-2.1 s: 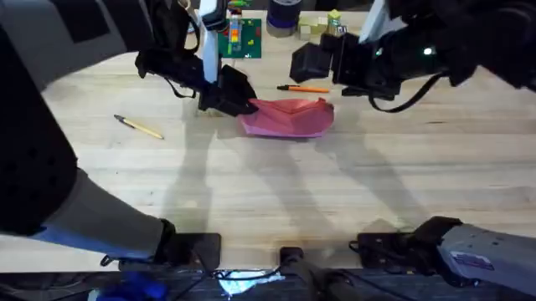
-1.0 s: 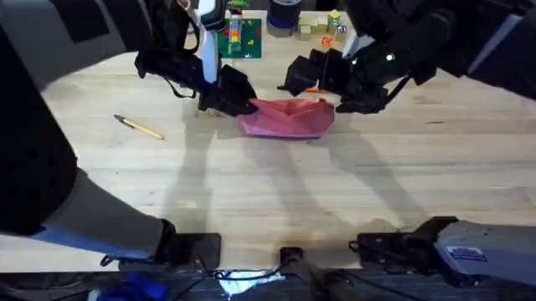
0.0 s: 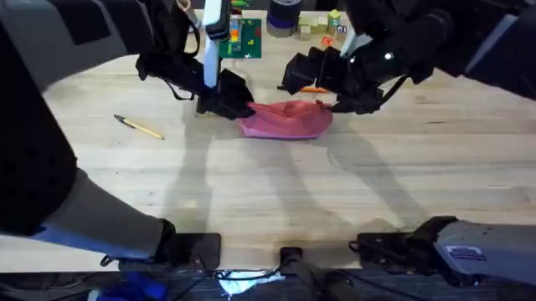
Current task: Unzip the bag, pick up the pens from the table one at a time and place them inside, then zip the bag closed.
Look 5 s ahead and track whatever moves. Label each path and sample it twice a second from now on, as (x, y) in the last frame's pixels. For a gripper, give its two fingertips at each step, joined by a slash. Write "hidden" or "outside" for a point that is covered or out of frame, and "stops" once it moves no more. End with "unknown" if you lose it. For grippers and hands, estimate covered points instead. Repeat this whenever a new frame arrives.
robot's left gripper: (256, 109)/(256, 109) (256, 109)/(256, 109) (256, 109)/(256, 109) (256, 109)/(256, 109) (256, 109)/(256, 109) (255, 109)/(255, 109) (250, 108)/(250, 108) (247, 109)/(247, 109) (247, 109)/(247, 109) (250, 109)/(250, 109) (254, 96)/(254, 124)
robot's right gripper: (295, 90)/(332, 105) (296, 94)/(329, 108) (303, 100)/(321, 106) (312, 102)/(312, 103) (304, 101)/(304, 101) (283, 100)/(284, 100) (255, 102)/(256, 102) (231, 94)/(231, 94) (230, 94)/(230, 94) (233, 96)/(270, 97) (274, 106)/(310, 94)

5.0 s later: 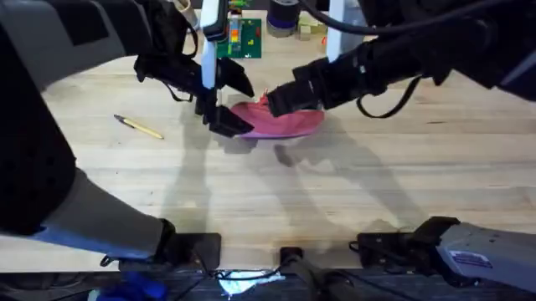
robot's left gripper: (254, 96)/(254, 124) (245, 100)/(247, 128) (226, 86)/(224, 119) (199, 79)/(203, 132) (191, 83)/(197, 136) stops
robot's right gripper: (274, 106)/(310, 94) (293, 107)/(325, 80) (291, 96)/(318, 64) (297, 75)/(303, 62) (299, 72)/(299, 72) (297, 97)/(297, 97) (287, 107)/(287, 107) (283, 110)/(283, 109) (285, 128)/(280, 94) (284, 126)/(281, 92) (316, 75)/(324, 34)

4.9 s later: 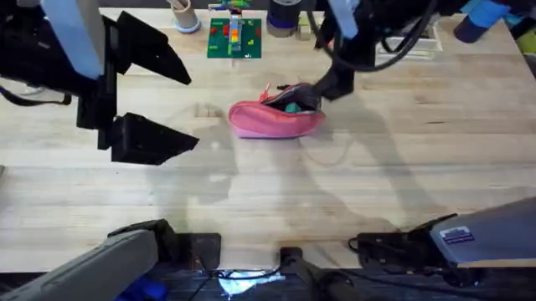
robot's right gripper: (309, 87)/(314, 47) (341, 67)/(351, 24) (341, 67)/(338, 22) (338, 75)/(328, 31) (333, 77)/(322, 34) (329, 86)/(318, 48) (324, 101)/(313, 70) (320, 103)/(311, 73) (320, 107)/(312, 81) (314, 96)/(313, 95) (313, 95)/(313, 95)

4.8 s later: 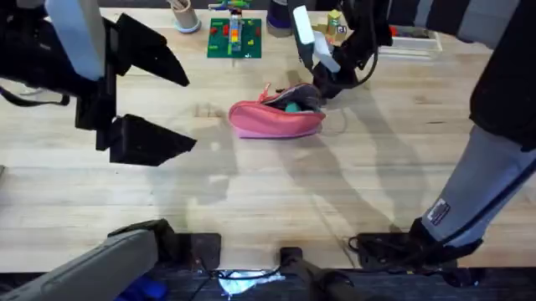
orange pen: (301, 90) (309, 81) (317, 72) (326, 70) (331, 78) (319, 91) (305, 101) (296, 103) hidden (281, 117) (281, 117)
robot's left gripper: (189, 84)/(195, 137) (189, 84)/(195, 137) (189, 84)/(195, 137) (189, 84)/(195, 137) (189, 84)/(195, 137) (189, 84)/(195, 137) (189, 84)/(195, 137) (189, 84)/(195, 137) (189, 84)/(195, 137) (189, 84)/(195, 137) (169, 72)/(188, 117)
robot's right gripper: (313, 95)/(313, 95) (318, 96)/(318, 96) (332, 76)/(332, 76) (346, 66)/(346, 66) (355, 73)/(355, 73) (340, 84)/(340, 84) (325, 100)/(325, 100) (300, 104)/(300, 104) (284, 110)/(284, 109) (294, 127)/(279, 96) (294, 124)/(281, 92)

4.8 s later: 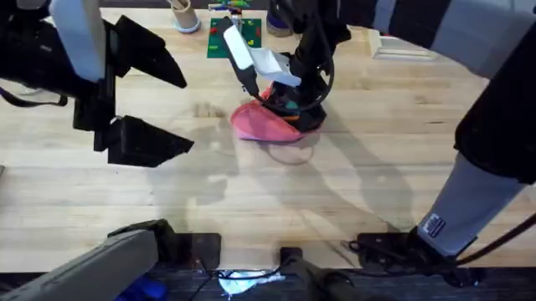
tan pen with black clip: hidden hidden (139, 127) (139, 127) (139, 127) (139, 127) (139, 127) (139, 127) (139, 127) (147, 113) (149, 112)
robot's left gripper: (186, 86)/(193, 138) (138, 79)/(177, 99) (135, 102)/(179, 99) (137, 99)/(180, 83) (112, 108)/(151, 77) (118, 124)/(151, 94) (118, 122)/(148, 94) (130, 131)/(155, 103) (138, 137)/(162, 113) (153, 120)/(156, 118) (154, 119)/(154, 119)
robot's right gripper: (295, 127)/(279, 96) (297, 110)/(285, 72) (302, 100)/(293, 57) (302, 106)/(300, 64) (312, 102)/(321, 61) (317, 103)/(326, 62) (329, 90)/(342, 41) (333, 87)/(348, 37) (333, 87)/(348, 37) (333, 87)/(348, 37) (338, 84)/(355, 34)

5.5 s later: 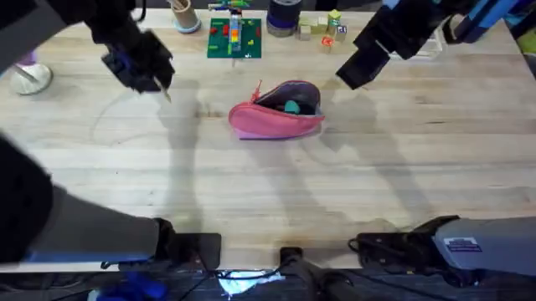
tan pen with black clip: (156, 82) (201, 41) (248, 13) (300, 22) (316, 58) (312, 87) (288, 96) (280, 101) (277, 103) stops
robot's left gripper: (160, 87)/(160, 86) (191, 46)/(191, 46) (247, 25)/(247, 25) (287, 36)/(287, 36) (307, 62)/(307, 62) (297, 100)/(297, 100) (273, 101)/(273, 101) (259, 87)/(277, 115) (259, 86)/(276, 115) (233, 49)/(258, 82) (185, 52)/(212, 80)
robot's right gripper: (346, 72)/(379, 33) (367, 66)/(413, 27) (404, 70)/(462, 31) (412, 108)/(470, 79) (396, 124)/(447, 101) (395, 120)/(447, 97) (396, 114)/(449, 91) (396, 114)/(449, 91) (396, 114)/(449, 91) (395, 106)/(449, 84) (365, 91)/(410, 73)

